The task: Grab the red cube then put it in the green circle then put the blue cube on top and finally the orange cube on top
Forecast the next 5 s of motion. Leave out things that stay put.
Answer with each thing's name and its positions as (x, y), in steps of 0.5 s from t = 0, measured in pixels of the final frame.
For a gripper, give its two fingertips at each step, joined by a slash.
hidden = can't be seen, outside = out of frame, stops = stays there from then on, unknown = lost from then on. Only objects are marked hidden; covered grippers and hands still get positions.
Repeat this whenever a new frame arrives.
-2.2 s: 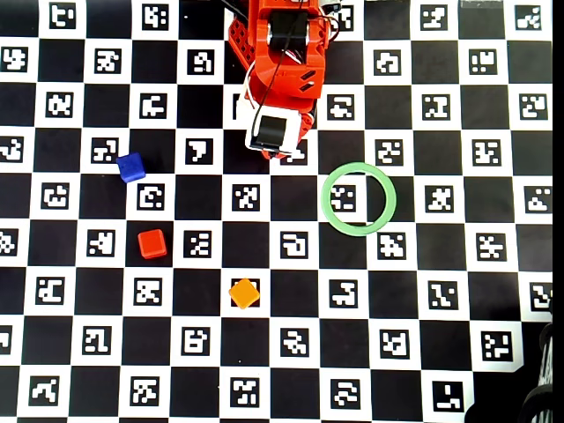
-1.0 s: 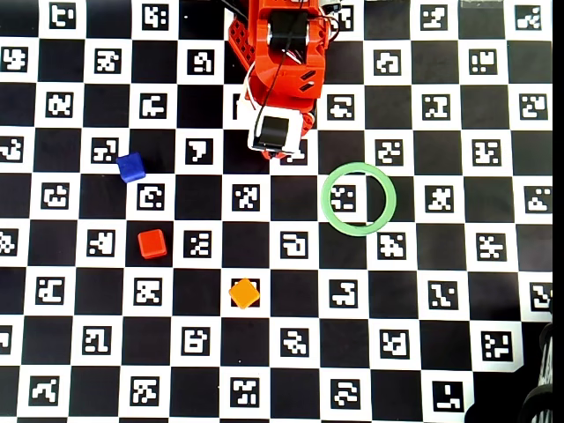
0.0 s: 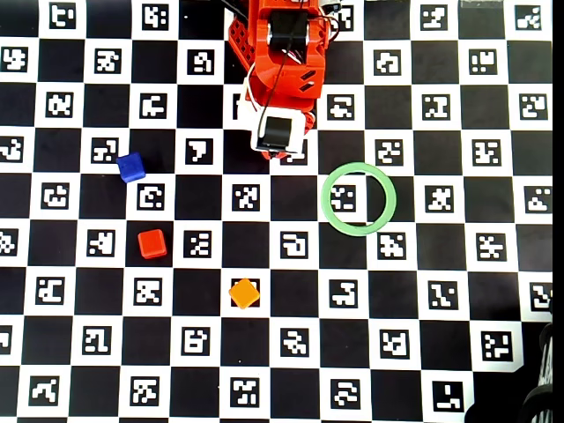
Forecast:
red robot gripper: (282, 156)/(269, 157) (283, 157)/(270, 158) (285, 147)/(272, 147) (287, 138)/(275, 136) (282, 149)/(272, 143) (260, 176)/(252, 167) (239, 198)/(232, 187) (206, 219)/(201, 206) (169, 246)/(170, 220) (149, 269)/(155, 226) (147, 277)/(152, 225)

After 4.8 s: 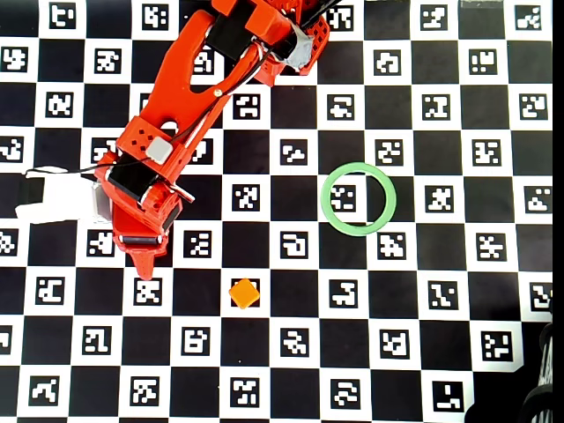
red robot gripper: (146, 278)/(152, 226) (149, 277)/(152, 224) (152, 284)/(152, 229) (155, 284)/(152, 229) (158, 284)/(151, 229) (159, 278)/(151, 229) (158, 268)/(151, 230) (161, 257)/(155, 227) (180, 242)/(175, 212) (258, 207)/(251, 177) (360, 184)/(352, 154)

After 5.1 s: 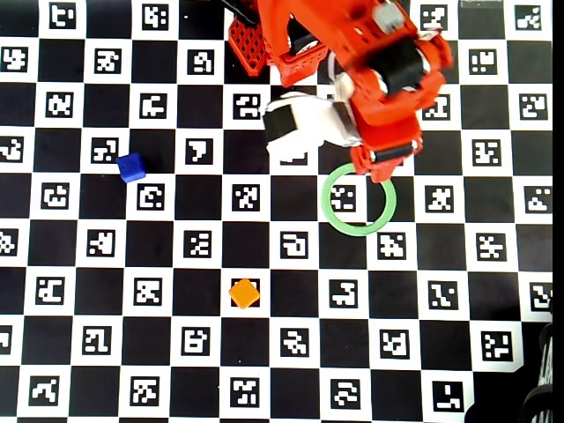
red robot gripper: (381, 180)/(373, 150) (402, 215)/(399, 184) (386, 219)/(383, 189) (378, 219)/(375, 189) (375, 217)/(371, 188) (372, 216)/(367, 187) (371, 214)/(365, 185) (370, 213)/(364, 184) (370, 218)/(364, 184) (371, 226)/(364, 182) (370, 229)/(362, 179)

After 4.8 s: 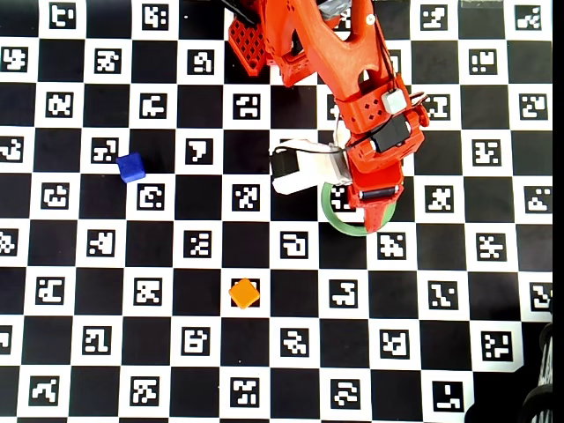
red robot gripper: (372, 230)/(363, 181) (367, 228)/(359, 176) (362, 225)/(355, 170) (332, 218)/(329, 161) (245, 221)/(249, 161) (177, 197)/(182, 139) (152, 195)/(152, 139) (142, 200)/(139, 144) (136, 205)/(131, 151) stops

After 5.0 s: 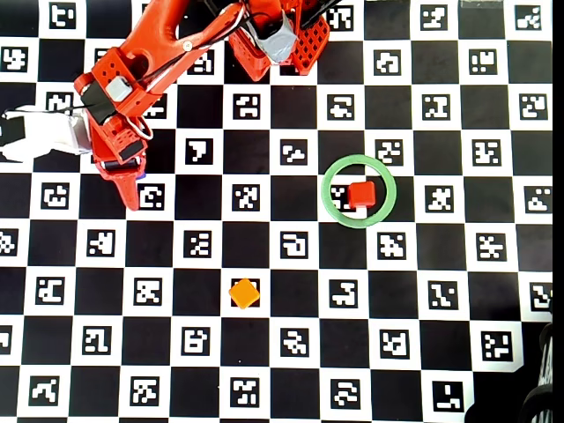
blue cube: (131, 167) hidden hidden (131, 167) hidden hidden hidden hidden (372, 196) stops
red robot gripper: (135, 209)/(129, 153) (142, 208)/(128, 153) (143, 199)/(127, 153) (139, 186)/(127, 153) (144, 176)/(134, 149) (184, 174)/(176, 146) (260, 189)/(253, 159) (320, 204)/(316, 173) (360, 213)/(359, 182) (375, 216)/(375, 184) (374, 215)/(373, 183)

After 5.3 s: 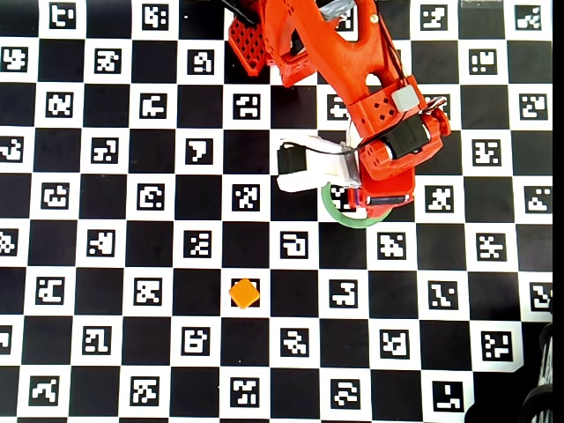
red robot gripper: (374, 214)/(372, 182) (372, 212)/(368, 181) (371, 219)/(367, 180) (368, 229)/(365, 179) (358, 232)/(358, 180) (342, 247)/(342, 192) (312, 282)/(313, 221) (277, 323)/(281, 263) (252, 341)/(257, 282) (247, 339)/(252, 281) (244, 339)/(249, 281)

